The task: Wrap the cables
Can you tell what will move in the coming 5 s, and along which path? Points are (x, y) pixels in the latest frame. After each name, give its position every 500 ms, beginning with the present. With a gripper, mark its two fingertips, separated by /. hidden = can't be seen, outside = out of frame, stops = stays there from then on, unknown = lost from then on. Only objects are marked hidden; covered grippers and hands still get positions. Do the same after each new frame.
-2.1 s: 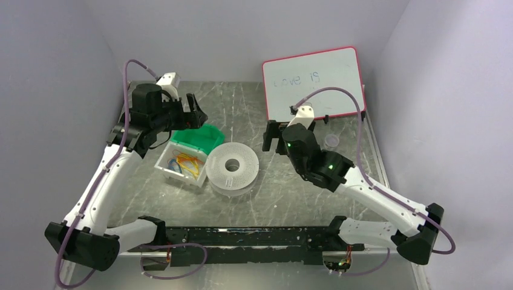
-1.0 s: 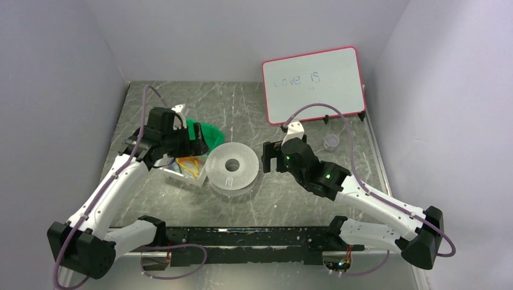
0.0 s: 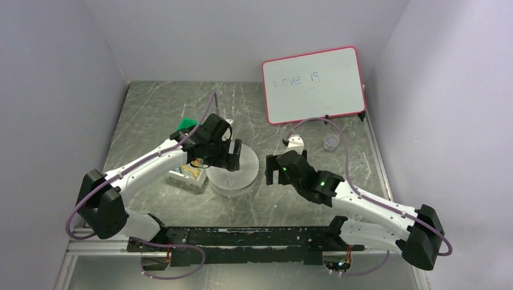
white and green double bin: (190, 154) (190, 154) (190, 154) (190, 154) (190, 154) (192, 152) (200, 145) (210, 136) (225, 129) (243, 130) (266, 137)
thin orange cable: (189, 163) hidden hidden hidden hidden (190, 161) (194, 152) (202, 141) (217, 131) (235, 129) (257, 135)
robot's left gripper: (219, 165)/(239, 169) (210, 161)/(231, 162) (186, 171)/(210, 163) (172, 184)/(191, 167) (174, 181)/(189, 167) (176, 174)/(184, 168) (178, 165)/(181, 162) (178, 143)/(180, 142) (194, 130)/(196, 129) (216, 123)/(218, 123) (243, 122)/(245, 122)
robot's right gripper: (266, 171)/(288, 168) (252, 172)/(270, 171) (249, 168)/(264, 170) (250, 162)/(265, 164) (255, 158)/(270, 160) (258, 162)/(273, 164) (260, 162)/(274, 165) (263, 161)/(278, 163) (271, 161)/(286, 163) (273, 162)/(289, 164) (278, 163)/(294, 165)

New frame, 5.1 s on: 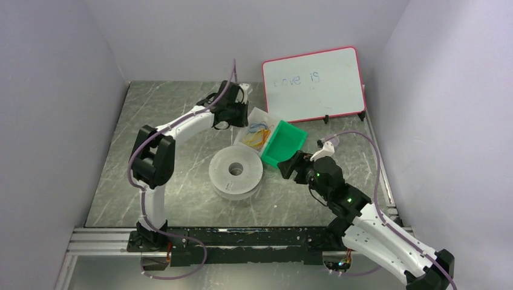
white and green double bin: (271, 139) (285, 144) (289, 149) stops
white cable spool: (236, 172) (236, 172) (236, 172) (236, 172) (236, 172) (236, 172) (235, 172) (234, 172) (230, 169) (219, 157) (217, 153)
thin orange cable: (262, 136) (275, 141) (279, 145) stops
robot's left gripper: (247, 124)/(249, 125) (262, 130)/(264, 130) (257, 126)/(267, 130) (239, 129)/(258, 134) (236, 156)/(256, 162) (240, 172)/(259, 179) (243, 174)/(262, 182) (243, 175)/(260, 182) (240, 170)/(257, 177) (224, 152)/(242, 155) (219, 151)/(234, 151)
robot's right gripper: (279, 163)/(295, 166) (281, 164)/(297, 167) (281, 162)/(298, 166) (284, 161)/(303, 164) (288, 160)/(309, 164) (288, 160)/(310, 165) (289, 161)/(311, 165) (289, 161)/(311, 166) (289, 161)/(311, 166) (288, 159)/(310, 164) (276, 155)/(297, 158)

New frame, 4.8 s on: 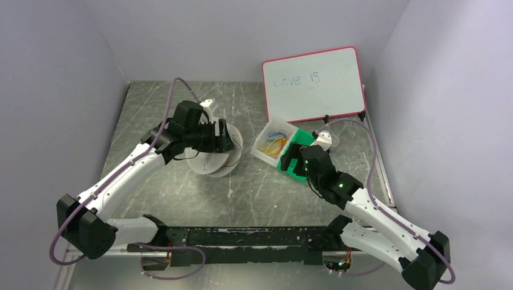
white cable spool: (214, 150) (224, 161) (231, 163) (232, 165) (231, 163) (230, 165) (227, 165) (228, 166) (232, 165) (236, 162) (240, 160)
robot's left gripper: (218, 147)/(234, 147) (224, 159)/(236, 158) (229, 160)/(238, 157) (230, 164)/(237, 160) (228, 162)/(235, 159) (225, 165)/(232, 162) (222, 165)/(230, 162) (217, 164)/(228, 160) (213, 163)/(226, 158) (201, 150)/(217, 147) (196, 154)/(215, 152)
robot's right gripper: (282, 157)/(304, 161) (262, 151)/(279, 152) (243, 153)/(255, 152) (244, 155)/(249, 154) (244, 152)/(244, 152) (241, 153)/(241, 153) (240, 154)/(240, 154) (238, 155)/(238, 155) (240, 153)/(240, 153) (246, 148)/(246, 148) (250, 147)/(250, 147)

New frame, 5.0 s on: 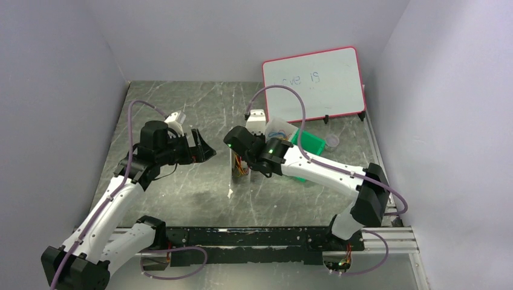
robot's left gripper: (196, 154)/(215, 152) (196, 155)/(215, 153) (196, 155)/(214, 154) (196, 155)/(215, 154) (196, 155)/(215, 154) (198, 156)/(216, 155) (202, 159)/(220, 158) (203, 138)/(221, 137) (225, 134)/(242, 136) (225, 133)/(231, 134) (229, 134)/(229, 135)
robot's right gripper: (250, 148)/(250, 148) (253, 147)/(253, 147) (248, 151)/(248, 151) (250, 153)/(250, 153) (247, 153)/(250, 153) (244, 151)/(250, 152) (243, 144)/(254, 146) (250, 146)/(263, 147) (271, 151)/(283, 153) (277, 153)/(289, 156) (277, 154)/(290, 157)

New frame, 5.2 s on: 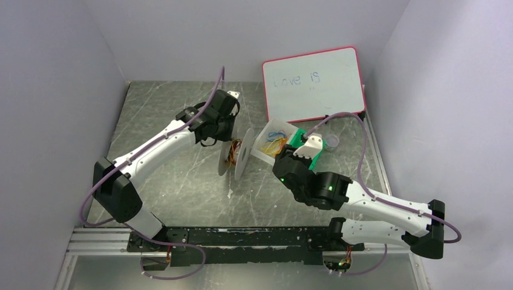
robot's left gripper: (229, 136)/(229, 136) (227, 140)/(227, 140) (230, 145)/(231, 145) (228, 144)/(235, 145) (222, 139)/(238, 143) (206, 129)/(226, 135) (195, 135)/(216, 141) (194, 138)/(215, 144) stops
robot's right gripper: (278, 155)/(290, 157) (277, 155)/(289, 158) (276, 156)/(288, 158) (275, 156)/(288, 158) (277, 150)/(293, 153) (274, 137)/(290, 140) (275, 132)/(285, 134) (273, 130)/(282, 131) (276, 139)/(283, 138) (277, 143)/(280, 143) (280, 143)/(281, 143)

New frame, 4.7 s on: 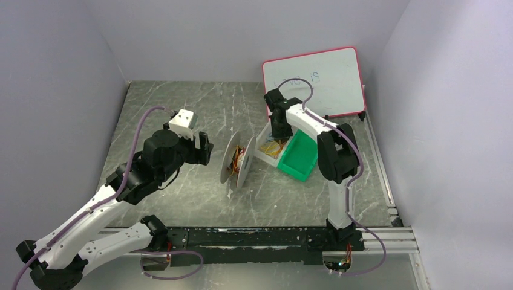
thin orange cable: (278, 145) (279, 142) (280, 139) (281, 131) (280, 123) (268, 120) (256, 134) (253, 153) (255, 166) stops
robot's left gripper: (191, 139)/(212, 145) (191, 139)/(212, 145) (191, 139)/(213, 145) (192, 139)/(213, 145) (192, 139)/(215, 146) (194, 137)/(216, 143) (211, 138)/(228, 147) (229, 141)/(238, 151) (237, 144)/(243, 151) (242, 147)/(245, 152) (236, 147)/(240, 155)
robot's right gripper: (279, 142)/(281, 142) (280, 143)/(280, 143) (281, 139)/(281, 139) (283, 122)/(283, 122) (283, 107)/(283, 107) (268, 115)/(268, 115) (258, 132)/(258, 132) (259, 151)/(259, 151) (262, 162)/(262, 162) (260, 164)/(260, 164) (259, 165)/(259, 165)

